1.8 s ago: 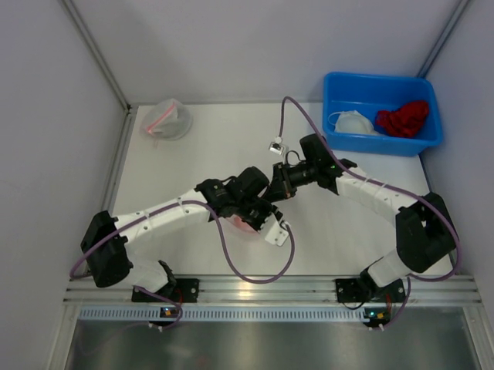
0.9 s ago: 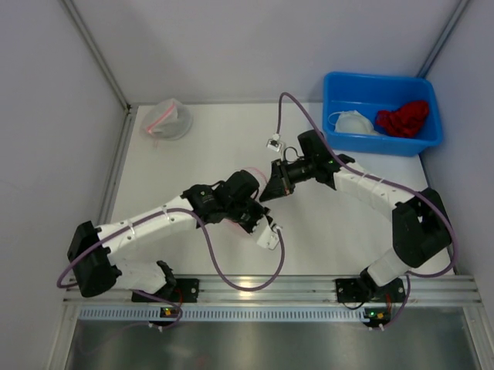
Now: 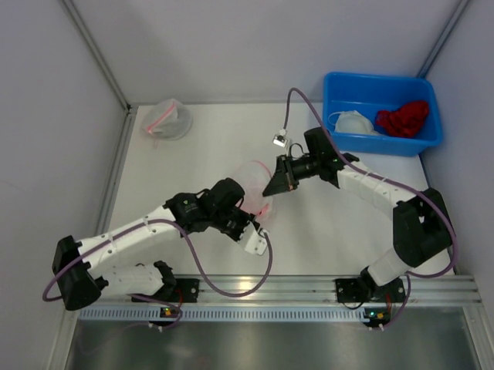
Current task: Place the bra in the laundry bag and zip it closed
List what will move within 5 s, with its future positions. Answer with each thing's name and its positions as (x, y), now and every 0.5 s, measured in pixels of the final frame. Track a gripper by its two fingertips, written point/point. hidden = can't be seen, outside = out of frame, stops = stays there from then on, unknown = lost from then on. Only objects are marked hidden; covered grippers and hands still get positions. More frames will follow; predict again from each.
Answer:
robot's left gripper: (253, 226)/(252, 228) (259, 223)/(262, 234) (257, 220)/(263, 220) (258, 211)/(263, 208) (260, 209)/(264, 206) (263, 208)/(265, 206) (263, 206)/(265, 205) (262, 208)/(265, 206) (262, 213)/(267, 210) (264, 210)/(268, 207) (265, 205)/(267, 203)

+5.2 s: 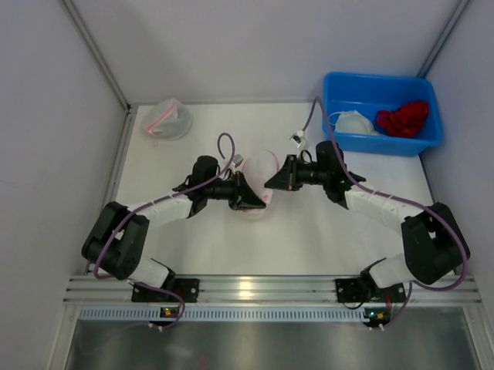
white mesh laundry bag with pink zipper: (257, 186) (256, 186) (252, 195) (251, 198) (250, 198) (251, 196) (251, 193) (251, 192) (253, 195) (254, 198) (258, 197)
robot's left gripper: (265, 205)/(266, 205) (257, 213)/(257, 213) (257, 207)/(257, 207) (265, 204)/(265, 204) (266, 209)/(266, 209) (263, 214)/(263, 214) (249, 221)/(249, 221) (249, 217)/(249, 217) (262, 213)/(262, 213) (274, 202)/(274, 202) (278, 202)/(278, 202)
robot's right gripper: (265, 185)/(265, 185) (265, 182)/(265, 182) (267, 177)/(281, 173) (272, 198)/(282, 200) (264, 196)/(272, 198) (267, 192)/(267, 192) (267, 183)/(267, 183) (264, 170)/(269, 170) (281, 168)/(291, 170) (271, 188)/(281, 190) (272, 191)/(272, 191)

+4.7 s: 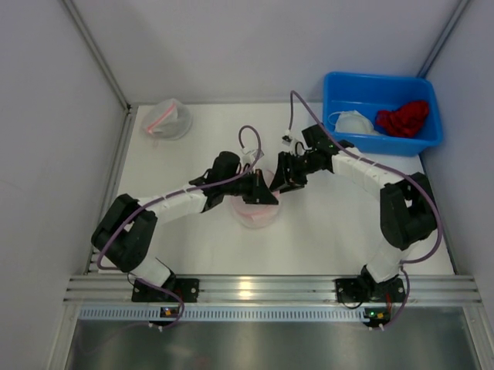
white mesh laundry bag with pink zipper: (255, 199) (259, 196) (263, 193) (262, 192) (268, 192) (270, 192) (272, 191) (273, 190) (269, 184) (266, 185) (266, 187)
robot's left gripper: (278, 202)/(278, 202) (270, 207)/(270, 207) (248, 215)/(248, 215) (247, 216)/(247, 216) (270, 210)/(270, 210) (286, 202)/(286, 202) (283, 207)/(283, 207) (262, 210)/(262, 210) (251, 200)/(251, 200) (256, 206)/(256, 206) (278, 205)/(278, 205)
robot's right gripper: (269, 191)/(276, 192) (271, 188)/(272, 188) (276, 182)/(276, 182) (271, 168)/(277, 168) (282, 179)/(291, 179) (280, 192)/(288, 195) (284, 192)/(284, 192) (285, 190)/(285, 190) (280, 180)/(280, 180) (277, 164)/(284, 164) (292, 173)/(299, 175)

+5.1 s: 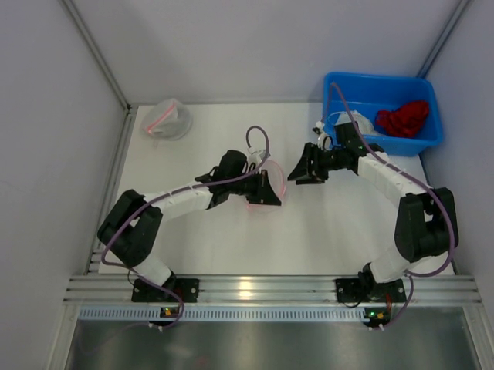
robot's left gripper: (281, 203)/(281, 203) (286, 199)/(286, 199) (274, 199)/(274, 199) (260, 197)/(260, 197) (246, 219)/(246, 219) (257, 209)/(257, 209) (257, 208)/(257, 208) (253, 210)/(253, 210) (255, 205)/(255, 205) (252, 204)/(257, 205) (255, 201)/(262, 201)
robot's right gripper: (288, 179)/(295, 182) (280, 188)/(281, 188) (277, 189)/(277, 189) (275, 186)/(275, 186) (290, 174)/(292, 175) (284, 186)/(291, 190) (265, 190)/(271, 192) (267, 189)/(267, 189) (270, 188)/(270, 188) (277, 180)/(277, 180) (276, 183)/(276, 183)

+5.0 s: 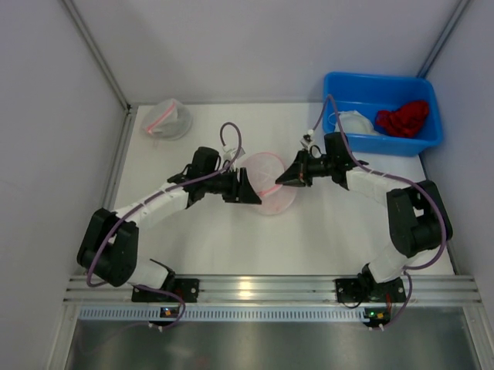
white mesh laundry bag with pink zipper: (269, 183) (270, 183) (270, 184) (269, 185) (274, 179) (276, 177) (272, 176) (268, 176) (266, 182) (263, 187) (261, 190)
robot's left gripper: (255, 202)/(261, 202) (262, 198)/(268, 197) (264, 199)/(264, 199) (258, 200)/(258, 200) (242, 216)/(243, 217) (242, 183)/(250, 190) (258, 186)/(259, 200) (256, 189)/(256, 189) (261, 194)/(261, 194) (271, 197)/(271, 197) (272, 189)/(272, 189)
robot's right gripper: (276, 182)/(276, 183) (275, 182)/(275, 182) (276, 182)/(276, 182) (275, 184)/(275, 185) (285, 177)/(285, 177) (284, 182)/(284, 182) (277, 178)/(277, 178) (275, 178)/(276, 178) (281, 159)/(289, 163) (289, 188)/(295, 189) (275, 191)/(281, 192)

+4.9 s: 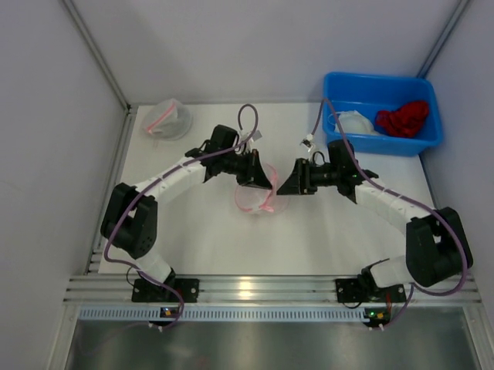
white mesh laundry bag with pink zipper: (261, 190) (261, 192) (265, 193) (265, 192) (260, 192) (263, 196) (263, 197) (264, 198) (265, 202) (266, 205) (266, 206)
robot's left gripper: (272, 187)/(272, 187) (272, 189)/(272, 189) (256, 180)/(256, 180) (249, 174)/(249, 174) (266, 188)/(266, 188) (268, 191)/(268, 191) (267, 193)/(267, 193) (264, 193)/(264, 193) (261, 199)/(261, 199) (263, 202)/(263, 202) (265, 203)/(265, 203)
robot's right gripper: (277, 192)/(283, 192) (274, 191)/(275, 191) (278, 189)/(278, 189) (281, 195)/(283, 195) (282, 183)/(286, 179) (276, 188)/(280, 182) (274, 187)/(274, 187) (276, 183)/(276, 183) (285, 177)/(285, 177) (284, 192)/(287, 179) (276, 202)/(274, 189)

